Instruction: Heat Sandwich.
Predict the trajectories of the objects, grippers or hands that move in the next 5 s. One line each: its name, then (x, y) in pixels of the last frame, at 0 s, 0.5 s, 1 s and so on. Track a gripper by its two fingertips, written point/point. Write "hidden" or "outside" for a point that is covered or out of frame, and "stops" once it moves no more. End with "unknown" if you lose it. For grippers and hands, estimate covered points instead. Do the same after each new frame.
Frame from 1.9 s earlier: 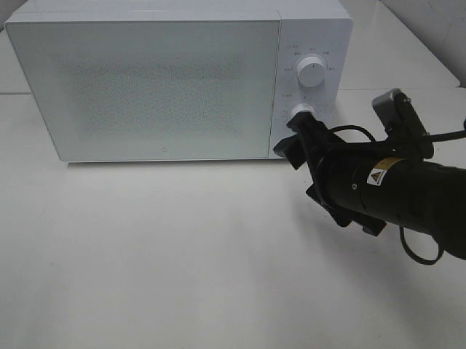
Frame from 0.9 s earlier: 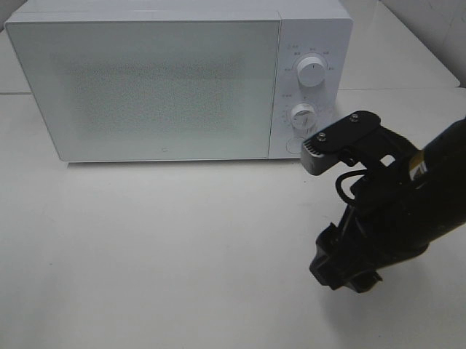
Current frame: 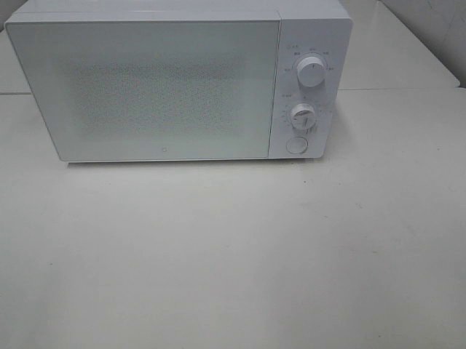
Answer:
black robot gripper: outside outside outside outside outside outside outside outside (453, 70)/(452, 111) (382, 113)/(375, 153) (324, 148)/(312, 184)

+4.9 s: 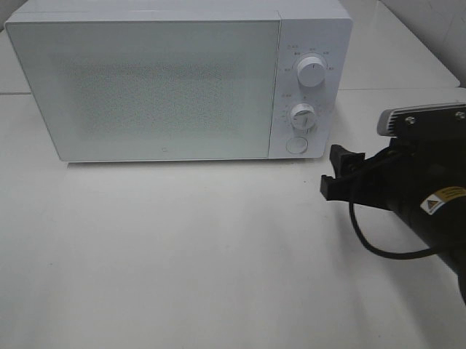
black robot gripper: (333, 148)/(322, 185) (290, 149)/(275, 183) (300, 155)/(282, 184) (308, 150)/(311, 197) (319, 146)/(320, 198) (323, 169)/(324, 176) (319, 169)/(320, 177) (303, 161)/(304, 168) (294, 152)/(294, 159) (293, 141)/(293, 148) (296, 142)/(296, 148)

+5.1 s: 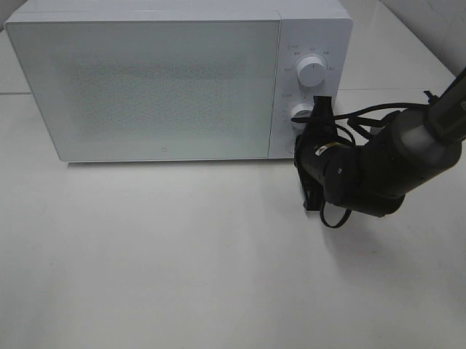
white microwave door: (154, 91) (154, 91) (154, 91) (124, 136) (105, 152) (89, 161) (73, 170) stops
black robot gripper: (297, 142)/(297, 148) (295, 142)/(295, 148) (293, 142)/(293, 148) (293, 141)/(293, 147) (292, 141)/(292, 147) (292, 140)/(292, 146) (292, 140)/(292, 146) (290, 151)/(291, 156) (289, 162)/(290, 167) (276, 175)/(278, 181) (283, 176)/(288, 184)

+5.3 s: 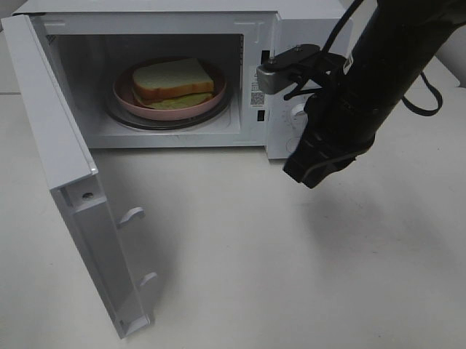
black robot gripper: (303, 177)/(310, 187) (321, 173)/(326, 181) (329, 176)/(329, 185) (328, 182)/(325, 195) (312, 175)/(308, 190) (280, 156)/(274, 172) (245, 139)/(239, 158) (219, 126)/(215, 149) (201, 113)/(197, 138) (189, 104)/(185, 129) (185, 105)/(183, 125)

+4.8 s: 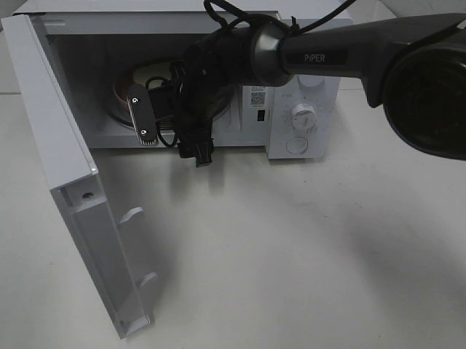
pink plate: (170, 90) (174, 89) (179, 89) (179, 89) (176, 96) (172, 103) (169, 109) (195, 132) (233, 174) (294, 175) (356, 176)
sandwich: (173, 84) (181, 84) (189, 84) (189, 85) (188, 90) (187, 96) (186, 101) (213, 127) (248, 165) (311, 169) (375, 173)
black robot gripper: (184, 104)/(182, 127) (186, 108)/(185, 124) (188, 111)/(187, 121) (189, 112)/(188, 121) (194, 119)/(193, 128) (199, 127)/(198, 135) (204, 134)/(202, 142) (238, 157)/(236, 166) (285, 200)/(283, 209) (339, 206)/(337, 215) (393, 212)/(391, 221)

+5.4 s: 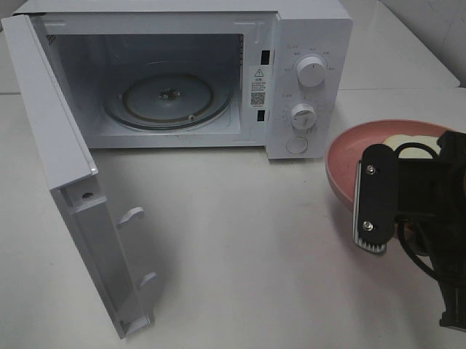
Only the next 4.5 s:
pink plate: (405, 177) (451, 199) (457, 207) (460, 211) (464, 221) (465, 226) stops
sandwich: (425, 177) (456, 197) (462, 206) (464, 212) (465, 222) (465, 227) stops
black robot gripper: (436, 217)/(435, 225) (444, 235)/(442, 243) (429, 237)/(426, 245) (428, 235)/(425, 242) (431, 239)/(427, 246) (430, 241)/(421, 250) (434, 231)/(406, 246) (429, 231)/(400, 239) (459, 220)/(434, 224) outside

